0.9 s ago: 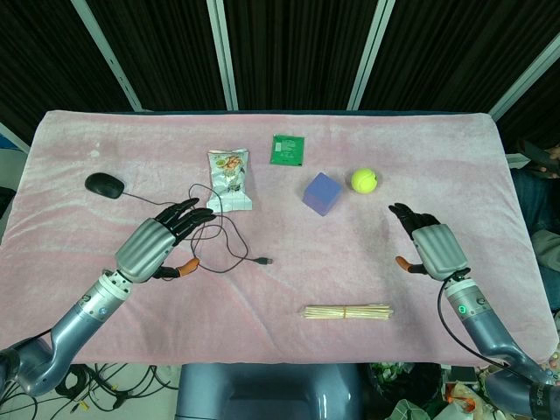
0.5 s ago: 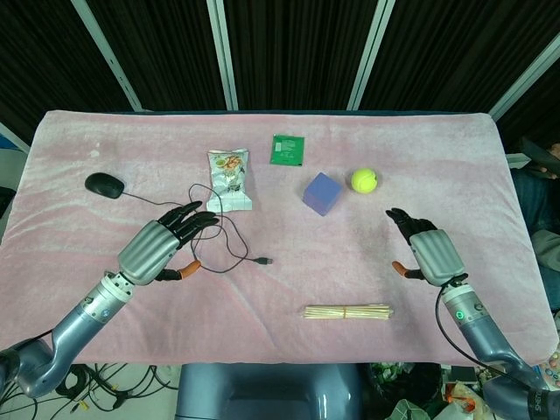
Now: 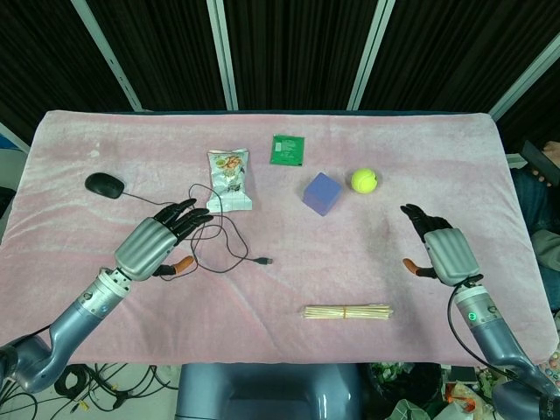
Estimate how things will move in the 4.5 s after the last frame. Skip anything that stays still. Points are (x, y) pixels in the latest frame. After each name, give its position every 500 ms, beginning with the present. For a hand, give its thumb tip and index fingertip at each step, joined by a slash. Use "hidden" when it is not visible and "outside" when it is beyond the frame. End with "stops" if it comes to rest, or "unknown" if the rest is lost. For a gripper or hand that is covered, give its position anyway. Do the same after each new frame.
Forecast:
black USB plug of mouse cable: (263, 261) (263, 261) (263, 261) (263, 261) (263, 261) (263, 261) (263, 261) (263, 262) (262, 252) (249, 244)
left robot hand: (193, 257)/(213, 217) (171, 249)/(187, 208) (181, 253)/(192, 223) (232, 267)/(241, 246) (258, 263)/(263, 247) (261, 266)/(266, 253) (262, 267)/(265, 256) (259, 267)/(263, 261) (259, 255)/(262, 249) (248, 249)/(250, 242)
right robot hand: (403, 260)/(401, 207) (430, 274)/(434, 221) (462, 289)/(474, 238) (468, 293)/(481, 242) stops

